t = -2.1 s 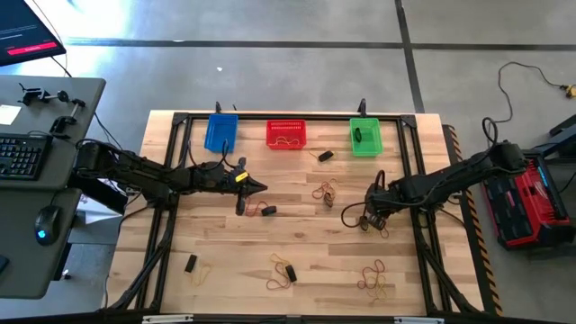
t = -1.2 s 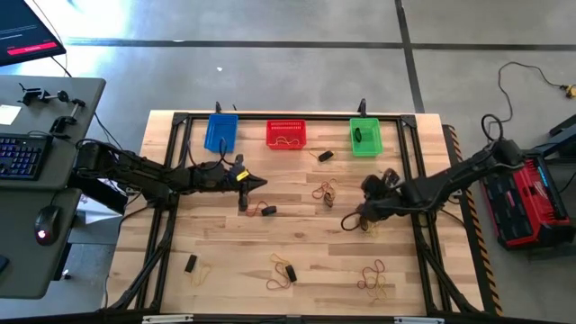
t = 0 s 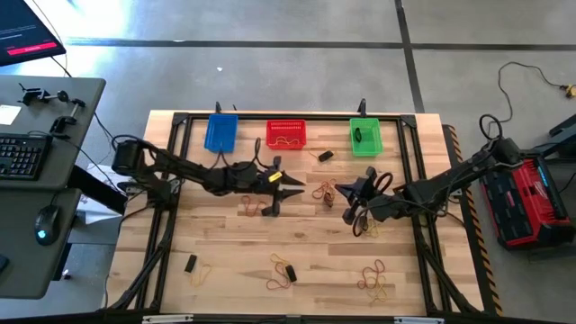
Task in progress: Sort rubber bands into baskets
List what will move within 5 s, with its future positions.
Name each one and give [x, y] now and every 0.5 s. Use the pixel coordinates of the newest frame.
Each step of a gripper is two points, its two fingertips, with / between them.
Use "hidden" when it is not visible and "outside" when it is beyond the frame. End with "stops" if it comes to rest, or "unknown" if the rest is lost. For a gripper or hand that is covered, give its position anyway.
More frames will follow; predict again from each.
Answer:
yellow rubber band: [327, 188] [327, 188] [327, 188] [327, 188] [326, 188] [314, 185] [295, 180] [269, 167] [240, 151] hidden hidden
robot's left gripper: [304, 185]/[304, 191] [319, 186]/[319, 195] [320, 188]/[320, 196] [320, 192]/[320, 198] [320, 191]/[320, 191] [317, 193]/[317, 193] [295, 177]/[295, 177] [267, 155]/[267, 155] [240, 137]/[240, 137] [219, 121]/[219, 121] [219, 118]/[219, 118]
robot's right gripper: [335, 186]/[335, 186] [330, 191]/[330, 191] [325, 194]/[325, 194] [324, 194]/[324, 194] [323, 195]/[323, 194] [321, 202]/[324, 194] [321, 201]/[323, 194] [319, 202]/[321, 195] [316, 205]/[318, 198] stops

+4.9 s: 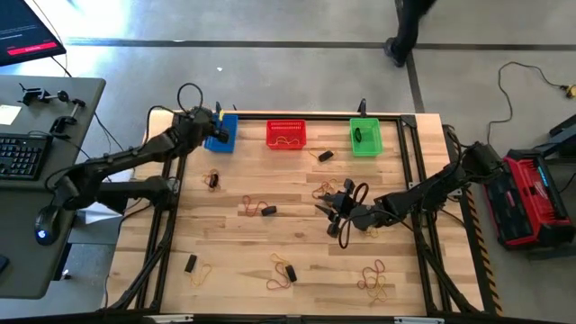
robot's left gripper: [216, 118]/[216, 118] [222, 122]/[222, 122] [219, 131]/[219, 131] [222, 133]/[223, 133] [223, 128]/[226, 132] [229, 126]/[231, 130] [223, 158]/[224, 160] [221, 172]/[223, 175] [211, 185]/[215, 189] [213, 179]/[217, 183] [210, 175]/[214, 179]

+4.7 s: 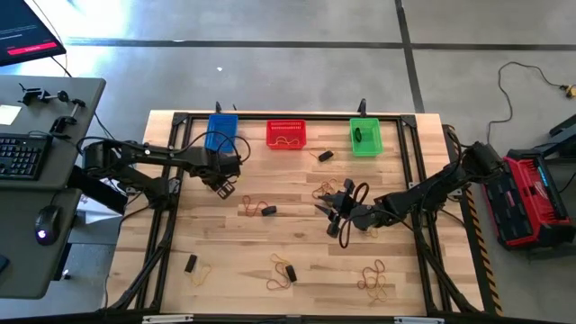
red rubber band: hidden [212, 182] [212, 182] hidden hidden hidden hidden hidden [245, 214] [251, 212] [233, 206]
robot's left gripper: [213, 178]/[217, 182] [208, 173]/[212, 178] [210, 174]/[212, 177] [210, 181]/[210, 182] [209, 184]/[213, 188] [212, 183]/[217, 189] [212, 187]/[216, 192] [219, 198]/[219, 198] [234, 219]/[234, 219] [249, 221]/[249, 221] [218, 190]/[218, 190]

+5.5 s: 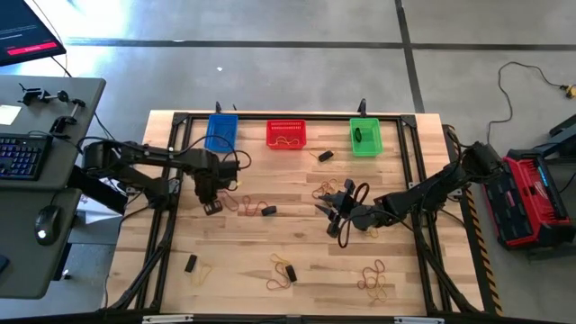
black band: hidden hidden hidden hidden hidden hidden hidden hidden [212, 221] [215, 228] [222, 228]
red rubber band: [228, 201] [225, 203] [222, 204] [220, 205] [219, 205] [219, 205] [218, 206] [217, 211] [218, 217] [221, 220] [225, 222]
robot's left gripper: [207, 202]/[207, 203] [195, 205]/[196, 206] [193, 205]/[194, 208] [188, 210]/[188, 210] [193, 209]/[193, 211] [192, 209]/[193, 212] [188, 210]/[189, 213] [192, 223]/[193, 225] [201, 230]/[202, 232] [206, 232]/[206, 234] [214, 232]/[213, 233]
robot's right gripper: [316, 205]/[318, 198] [316, 205]/[318, 198] [316, 205]/[318, 198] [316, 205]/[318, 198] [316, 205]/[318, 198] [316, 205]/[318, 198] [316, 205]/[319, 198] [316, 205]/[319, 198] [307, 209]/[309, 202] [275, 219]/[275, 210] [252, 222]/[251, 213]

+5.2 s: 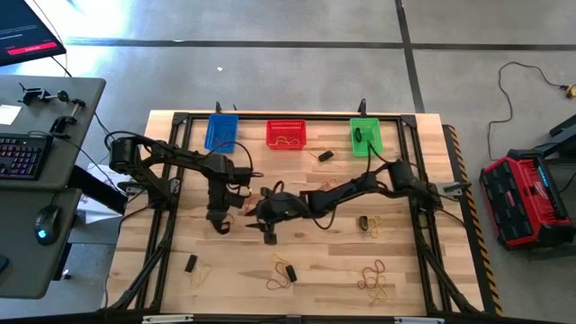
black band: [224, 228] [228, 227] [232, 226] [238, 222] [258, 208] [284, 194] [292, 190] [295, 187] [297, 185] [297, 185] hidden
red rubber band: [226, 222] [229, 227] [233, 231] stops
robot's left gripper: [219, 231]/[218, 233] [229, 228]/[229, 230] [233, 227]/[232, 229] [230, 227]/[230, 227] [253, 211]/[253, 211] [280, 190]/[280, 190] [285, 186]/[285, 186] [287, 185]/[287, 186] stops
robot's right gripper: [247, 225]/[246, 216] [240, 224]/[240, 215] [241, 218]/[241, 217] [252, 218]/[252, 218] [268, 207]/[268, 207] [279, 193]/[280, 189] [281, 186]/[283, 181] [285, 182]/[285, 182] [287, 180]/[287, 180] [287, 178]/[287, 178] [301, 167]/[301, 167]

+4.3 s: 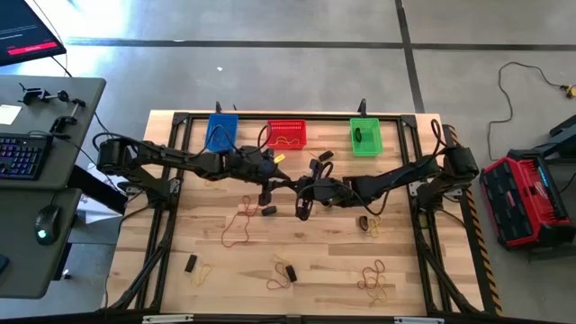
black band: [297, 185] hidden hidden hidden hidden hidden hidden hidden hidden hidden [363, 132]
robot's left gripper: [290, 182]/[289, 187] [286, 186]/[285, 193] [285, 181]/[285, 185] [284, 180]/[284, 182] [284, 179]/[284, 182] [284, 180]/[284, 182] [284, 180]/[284, 182] [284, 180]/[284, 182] [284, 184]/[284, 186] [282, 197]/[281, 199] [282, 200]/[281, 202]
robot's right gripper: [287, 181]/[287, 181] [291, 175]/[291, 175] [316, 154]/[316, 154] [354, 134]/[354, 134] [364, 130]/[364, 130] [364, 134]/[364, 134] [360, 135]/[366, 133] [358, 125]/[364, 123] [344, 137]/[346, 136] [328, 167]/[328, 167] [332, 223]/[332, 223]

